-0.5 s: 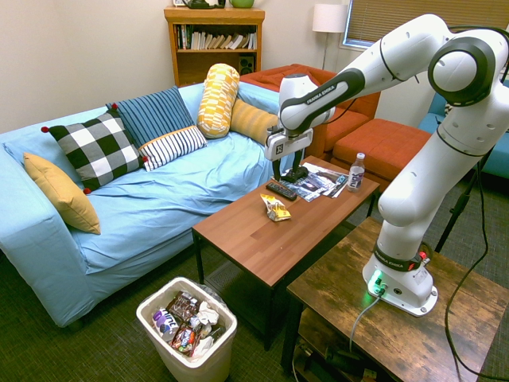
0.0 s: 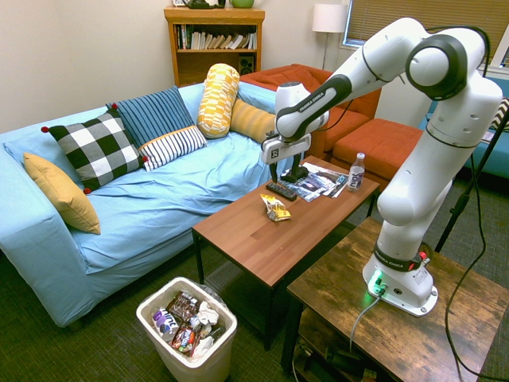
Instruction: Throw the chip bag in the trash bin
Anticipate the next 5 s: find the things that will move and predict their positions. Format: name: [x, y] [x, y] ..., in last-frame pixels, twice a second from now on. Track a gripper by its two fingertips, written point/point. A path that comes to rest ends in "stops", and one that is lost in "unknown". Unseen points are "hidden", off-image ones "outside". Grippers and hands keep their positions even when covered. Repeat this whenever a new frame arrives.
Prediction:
yellow chip bag: [276, 208] [276, 208] [276, 208] [276, 208] [276, 208] [277, 207] [275, 202] [259, 195] [231, 205] [208, 240] [192, 266]
robot gripper: [275, 182]/[294, 174] [274, 197]/[293, 189] [273, 211]/[292, 203] [271, 216]/[289, 210] [269, 216]/[286, 210] [273, 216]/[283, 212] [275, 211]/[279, 209] [259, 205]/[262, 203] [233, 217]/[236, 215] [214, 254]/[217, 251] [200, 281]/[203, 278]

